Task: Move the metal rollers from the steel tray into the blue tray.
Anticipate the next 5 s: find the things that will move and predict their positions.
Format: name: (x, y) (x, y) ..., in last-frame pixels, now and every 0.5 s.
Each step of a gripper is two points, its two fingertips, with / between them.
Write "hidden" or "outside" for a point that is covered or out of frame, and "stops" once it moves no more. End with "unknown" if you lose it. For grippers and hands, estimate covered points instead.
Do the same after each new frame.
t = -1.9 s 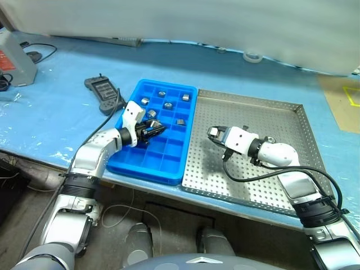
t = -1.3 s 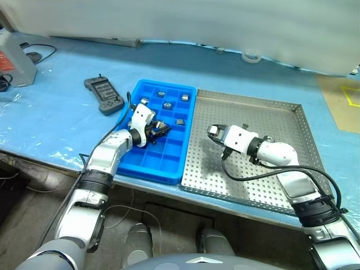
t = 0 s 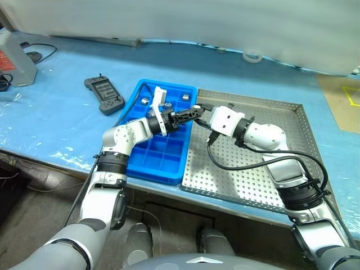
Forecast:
metal roller: (196, 109) (198, 108) (191, 102) (160, 119) (147, 148) (146, 153) (151, 158) (154, 163) stops
metal roller: hidden hidden hidden hidden hidden hidden (266, 141) hidden (265, 140) (265, 140) (254, 135)
metal roller: hidden hidden hidden hidden hidden hidden hidden hidden hidden (277, 146) (265, 141)
left gripper: (198, 111)/(204, 111) (200, 110)/(205, 109) (193, 102)/(198, 104) (163, 116)/(168, 124) (148, 145)/(154, 154) (147, 149)/(153, 160) (149, 147)/(155, 159) (162, 134)/(169, 145) (175, 125)/(180, 137) (179, 126)/(184, 137) (181, 125)/(187, 135)
right gripper: (196, 105)/(192, 117) (198, 104)/(194, 116) (199, 103)/(191, 124) (209, 114)/(200, 135) (208, 120)/(202, 141) (208, 122)/(202, 142) (209, 123)/(202, 143) (230, 123)/(222, 142) (262, 126)/(248, 141) (277, 136)/(260, 146) (267, 135)/(252, 145)

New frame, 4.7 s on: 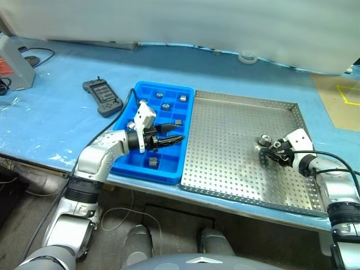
metal roller: (265, 141) (246, 131) (219, 114) (205, 110) (201, 109) (201, 110) (194, 112) (182, 117) (174, 123) (172, 129) (175, 142)
metal roller: (277, 146) (257, 137) (231, 118) (218, 114) (214, 113) (214, 113) (207, 115) (196, 119) (193, 124) (215, 126) (232, 129)
left gripper: (179, 126)/(184, 137) (182, 124)/(188, 133) (190, 117)/(196, 121) (193, 111)/(199, 109) (198, 109)/(204, 106) (199, 109)/(204, 107) (192, 111)/(197, 110) (180, 114)/(185, 116) (173, 119)/(178, 123) (172, 124)/(176, 131) (175, 135)/(178, 145)
right gripper: (279, 140)/(262, 150) (259, 131)/(246, 141) (230, 112)/(222, 124) (216, 106)/(209, 120) (212, 104)/(205, 119) (211, 105)/(205, 119) (204, 107)/(199, 122) (193, 111)/(189, 126) (191, 115)/(186, 132) (213, 119)/(207, 132) (231, 123)/(223, 133)

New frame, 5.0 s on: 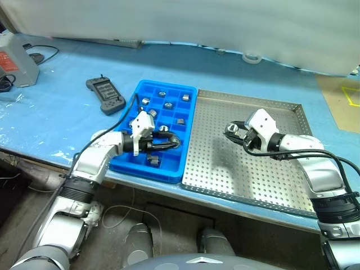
metal roller: (155, 161) (154, 161) (154, 161) (155, 161) (156, 161) (157, 161) (159, 160) (156, 159) (156, 160) (146, 163) (145, 164)
metal roller: (175, 142) (174, 145) (174, 148) (175, 150) (175, 150) hidden hidden hidden (175, 150) (165, 151) (163, 151)
metal roller: (232, 129) (233, 131) (233, 132) (207, 133) (175, 136) (139, 142) (123, 142) hidden (127, 147) hidden hidden
left gripper: (175, 135)/(178, 145) (173, 136)/(177, 147) (170, 136)/(177, 148) (139, 129)/(147, 139) (104, 122)/(113, 130) (79, 120)/(91, 128) (82, 130)/(94, 136) (82, 125)/(94, 131) (120, 114)/(129, 120) (175, 107)/(182, 116) (178, 110)/(184, 118)
right gripper: (231, 123)/(223, 133) (232, 124)/(224, 135) (232, 125)/(224, 136) (206, 127)/(199, 139) (175, 129)/(169, 142) (140, 135)/(135, 150) (123, 135)/(119, 149) (116, 131)/(114, 152) (165, 100)/(154, 119) (247, 115)/(228, 123) (247, 113)/(228, 121)

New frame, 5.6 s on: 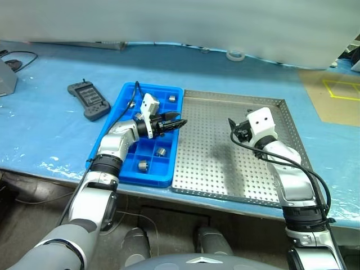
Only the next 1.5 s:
right gripper: (247, 110)/(228, 118) (243, 107)/(224, 115) (238, 102)/(219, 111) (233, 97)/(215, 107)

